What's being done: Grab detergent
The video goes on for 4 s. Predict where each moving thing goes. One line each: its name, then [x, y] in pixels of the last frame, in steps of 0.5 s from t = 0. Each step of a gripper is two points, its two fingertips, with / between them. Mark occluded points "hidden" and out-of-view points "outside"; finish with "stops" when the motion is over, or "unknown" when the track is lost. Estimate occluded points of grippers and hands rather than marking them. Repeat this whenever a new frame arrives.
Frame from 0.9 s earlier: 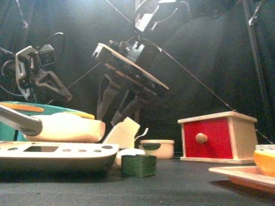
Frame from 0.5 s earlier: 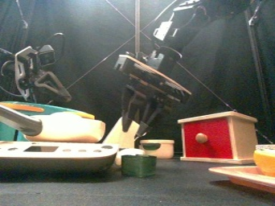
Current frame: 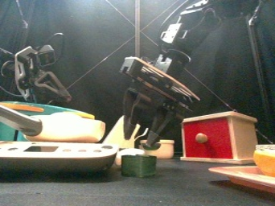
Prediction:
white detergent bottle: [130, 158] [130, 158] [144, 159] [155, 160] [155, 160] [155, 160] [155, 160] [153, 160] [150, 160]
right gripper: [127, 139]/[149, 146] [124, 151]/[154, 157] [130, 154]/[162, 159] [137, 149]/[168, 155] [144, 121]/[163, 134] [151, 125]/[155, 134] [155, 147]/[153, 145] [158, 165]/[155, 157] [157, 168]/[156, 160]

